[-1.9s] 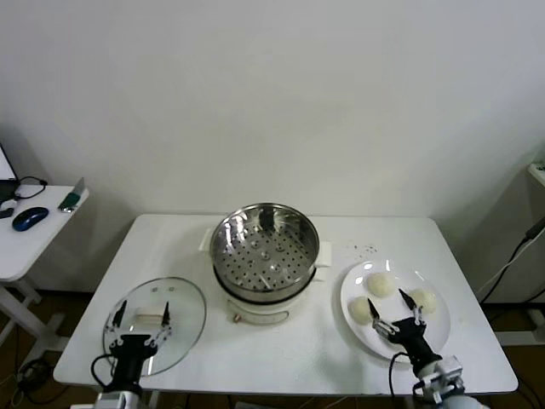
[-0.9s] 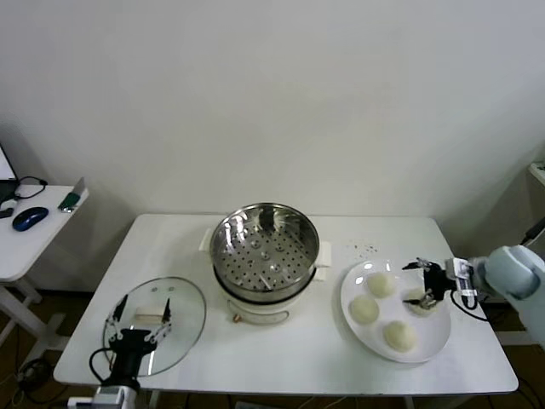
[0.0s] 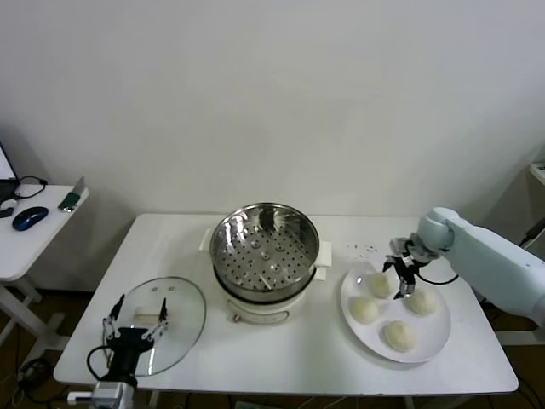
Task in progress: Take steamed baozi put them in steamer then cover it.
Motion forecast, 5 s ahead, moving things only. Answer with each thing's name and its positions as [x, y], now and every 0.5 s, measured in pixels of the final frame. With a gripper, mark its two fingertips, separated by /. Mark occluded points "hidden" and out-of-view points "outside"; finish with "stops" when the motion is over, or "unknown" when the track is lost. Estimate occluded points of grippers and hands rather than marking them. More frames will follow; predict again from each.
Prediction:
white baozi: [381, 284] [381, 284] [381, 283] [374, 264] [345, 223] [298, 205] [270, 221] [266, 234] stops
robot's left gripper: [123, 294]/[163, 297] [121, 297]/[161, 300] [119, 299]/[160, 301] [119, 301]/[160, 304] [118, 305]/[159, 307] [118, 308]/[158, 310] stops
robot's right gripper: [385, 273]/[394, 300] [378, 272]/[389, 298] [381, 274]/[390, 296] [371, 252]/[384, 273] [330, 199]/[353, 214] [274, 200]/[301, 204] [256, 224]/[282, 223] [255, 236]/[283, 233] [258, 225]/[288, 224] [285, 192]/[312, 210] [348, 221]/[358, 251]

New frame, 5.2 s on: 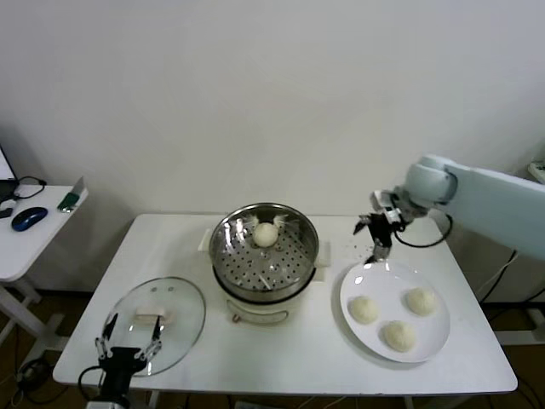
white baozi: [364, 309] [364, 309] [364, 309] [364, 309] [360, 280] [355, 240] [307, 215] [258, 236] [245, 254] [244, 260] [244, 260]
robot's left gripper: [116, 313]/[157, 315] [114, 317]/[155, 319] [113, 322]/[154, 324] [113, 323]/[154, 325] [114, 322]/[155, 325] [124, 316]/[164, 320] [137, 310]/[177, 316] stops
robot's right gripper: [363, 247]/[371, 277] [375, 288]/[382, 319] [365, 295]/[372, 325] [363, 297]/[370, 324] [367, 288]/[373, 313] [356, 227]/[361, 252] [301, 200]/[306, 225] [253, 229]/[258, 254] [245, 248]/[250, 273] [244, 247]/[249, 272] [250, 242]/[256, 270]

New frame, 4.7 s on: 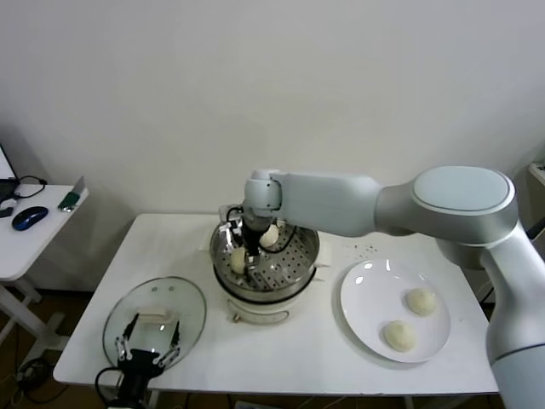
white baozi: [399, 336] [399, 336] [399, 336] [399, 336] [398, 335] [398, 332] [397, 328] [394, 313] [371, 253] [319, 229] [280, 256]
robot's left gripper: [137, 313]/[177, 320] [137, 313]/[176, 320] [135, 310]/[175, 316] [128, 314]/[169, 319] [127, 318]/[167, 323] [125, 322]/[166, 327] stops
robot's right gripper: [244, 246]/[250, 273] [261, 233]/[269, 262] [317, 231]/[326, 262] [373, 279]/[383, 311] [401, 315]/[413, 348] [400, 319]/[412, 353] [394, 321]/[405, 349] [392, 301]/[406, 328] [359, 236]/[384, 254] [299, 225]/[329, 232] [266, 265]/[296, 263]

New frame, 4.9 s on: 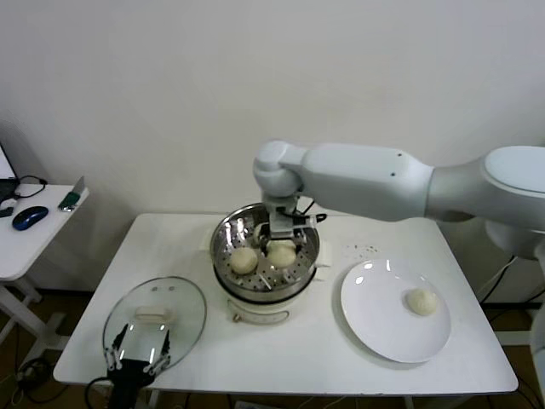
white baozi: [281, 253] [274, 270] [272, 276] stops
white baozi: [421, 301] [421, 301] [421, 301] [421, 301] [421, 301] [421, 301] [421, 301] [421, 300] [406, 287] [366, 257] [326, 227]
robot's left gripper: [127, 323]/[167, 328] [126, 325]/[165, 330] [125, 326]/[165, 331] [125, 325]/[165, 330] [123, 322]/[163, 327] [122, 322]/[162, 327] [124, 325]/[163, 329] [124, 327]/[164, 330] [125, 328]/[165, 332] [132, 327]/[172, 331] [145, 327]/[184, 333]
robot's right gripper: [268, 258]/[298, 257] [260, 280]/[290, 276] [256, 268]/[290, 265] [289, 218]/[319, 235] [368, 227]/[383, 256] [406, 271]/[418, 300] [421, 288]/[432, 317] [418, 289]/[428, 317] [415, 283]/[421, 307] [382, 226]/[384, 248] [328, 193]/[331, 216]

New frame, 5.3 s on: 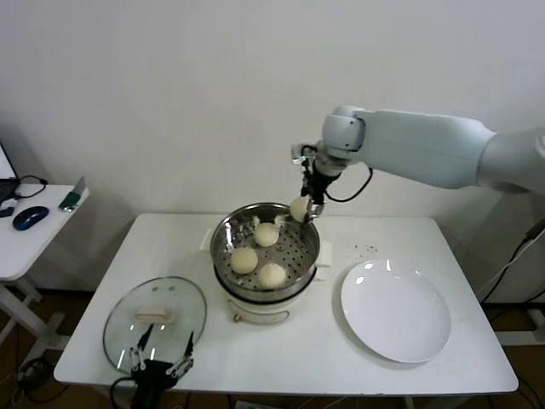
white baozi: [302, 209] [292, 239] [292, 249] stops
robot's left gripper: [152, 324]/[190, 331] [156, 324]/[194, 332] [157, 322]/[195, 330] [156, 319]/[193, 327] [150, 321]/[189, 328] [138, 310]/[178, 317] [124, 302]/[165, 309] [121, 297]/[151, 315] [139, 298]/[150, 321] [148, 296]/[153, 318] [149, 287]/[154, 308]
robot's right gripper: [305, 201]/[308, 224] [294, 230]/[298, 253] [293, 236]/[298, 262] [291, 223]/[296, 250] [291, 187]/[290, 216] [313, 175]/[301, 203] [343, 178]/[320, 198] [387, 206]/[358, 215] [416, 244]/[386, 248] [429, 262]/[398, 264] [433, 271]/[401, 273]

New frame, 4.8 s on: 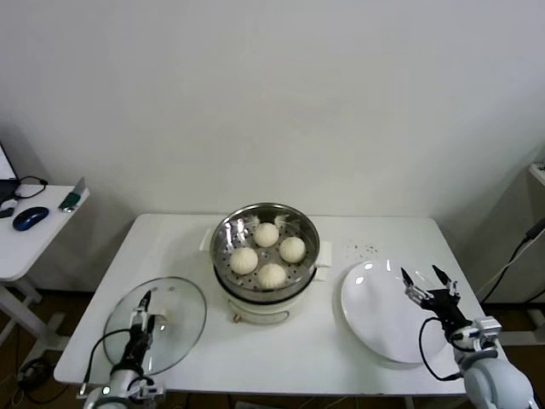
glass lid with cream handle: [154, 325] [154, 325] [152, 325] [137, 313] [108, 286] [139, 260] [200, 241] [252, 239] [268, 242] stops
robot's left gripper: [151, 292]/[155, 313] [149, 284]/[154, 304] [152, 287]/[155, 296] [148, 287]/[149, 289] [106, 254]/[107, 256] [122, 222]/[123, 224] [191, 203]/[192, 206] [253, 203]/[254, 205] [266, 208]/[266, 210] [266, 210]/[266, 213] [263, 213]/[264, 215]
robot's right gripper: [433, 267]/[401, 269] [432, 275]/[400, 277] [428, 277]/[396, 280] [429, 277]/[397, 281] [428, 271]/[397, 276] [418, 262]/[387, 269] [419, 260]/[388, 267] [426, 264]/[395, 271] stops

